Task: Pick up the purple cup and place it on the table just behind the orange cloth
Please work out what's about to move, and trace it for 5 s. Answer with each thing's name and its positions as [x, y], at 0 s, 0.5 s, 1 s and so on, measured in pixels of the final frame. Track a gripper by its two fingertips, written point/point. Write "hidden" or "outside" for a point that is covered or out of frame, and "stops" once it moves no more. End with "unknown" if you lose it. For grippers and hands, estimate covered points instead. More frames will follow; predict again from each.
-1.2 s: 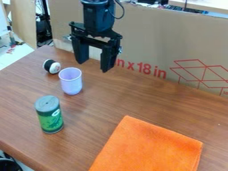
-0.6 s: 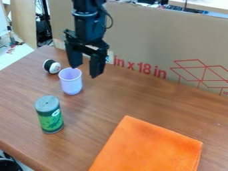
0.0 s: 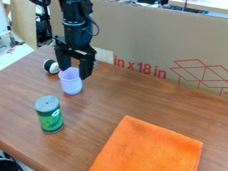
purple cup: [71, 81] [71, 81] [70, 82] [70, 82] [87, 70] [129, 51] [151, 85] [156, 106] [159, 110] [163, 110] [165, 111]
black robot gripper: [65, 70]/[85, 79] [64, 75]/[82, 83] [68, 82]/[83, 89] [71, 87]/[82, 93] [90, 74]/[97, 77] [134, 57]/[140, 60] [155, 91]/[161, 95] [158, 114]/[165, 118] [158, 109]/[170, 114] [157, 96]/[176, 104] [157, 89]/[179, 98]

